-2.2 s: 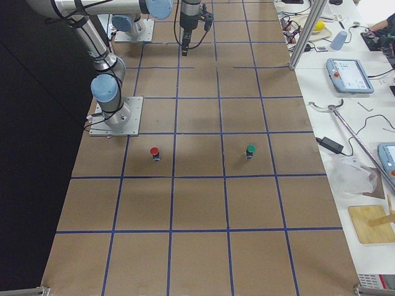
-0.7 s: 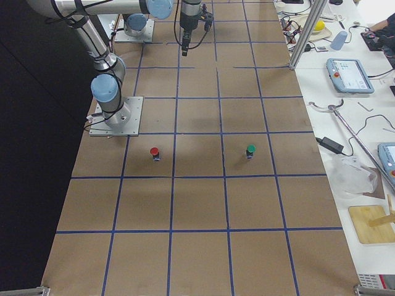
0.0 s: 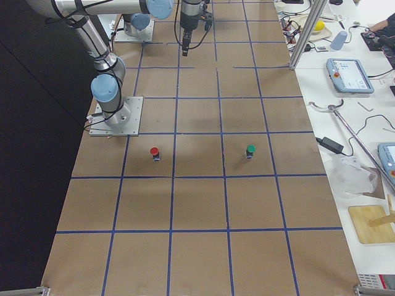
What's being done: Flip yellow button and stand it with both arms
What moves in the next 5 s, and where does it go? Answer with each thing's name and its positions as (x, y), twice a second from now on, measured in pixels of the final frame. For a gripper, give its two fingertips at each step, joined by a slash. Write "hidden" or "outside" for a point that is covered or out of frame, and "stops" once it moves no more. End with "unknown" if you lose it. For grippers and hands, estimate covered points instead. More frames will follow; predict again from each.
black two-finger gripper: (185, 56)/(185, 52) (185, 56)/(185, 52) (184, 57)/(184, 53) (184, 57)/(184, 54) (183, 58)/(184, 54) (186, 53)/(186, 49) (189, 47)/(188, 44) (192, 42)/(191, 38) (196, 34)/(194, 31) (200, 27)/(197, 23) (204, 24)/(201, 20)

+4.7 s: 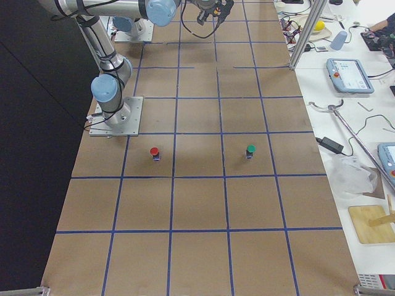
yellow push button: hidden hidden hidden hidden hidden hidden (211, 33) (211, 49) (210, 79) (210, 108) (211, 129)
black two-finger gripper: (201, 24)/(199, 20) (205, 24)/(203, 20) (205, 23)/(203, 19) (204, 21)/(201, 18) (205, 22)/(202, 20) (208, 28)/(205, 25) (211, 33)/(208, 30) (212, 51)/(209, 49) (212, 81)/(209, 78) (211, 110)/(209, 107) (212, 131)/(210, 128)

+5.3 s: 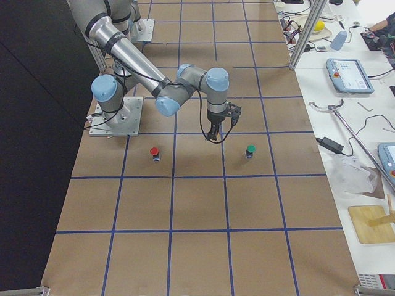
yellow push button: (212, 137) (209, 142) (206, 147) (203, 152) stops
black two-finger gripper: (212, 139)/(210, 136) (209, 144)/(208, 141) (206, 150)/(205, 147) (202, 155)/(202, 152) (202, 155)/(202, 151) (202, 155)/(202, 150) (204, 148)/(203, 144) (205, 140)/(205, 135) (206, 105)/(206, 101) (204, 80)/(204, 77) (199, 66)/(199, 63)

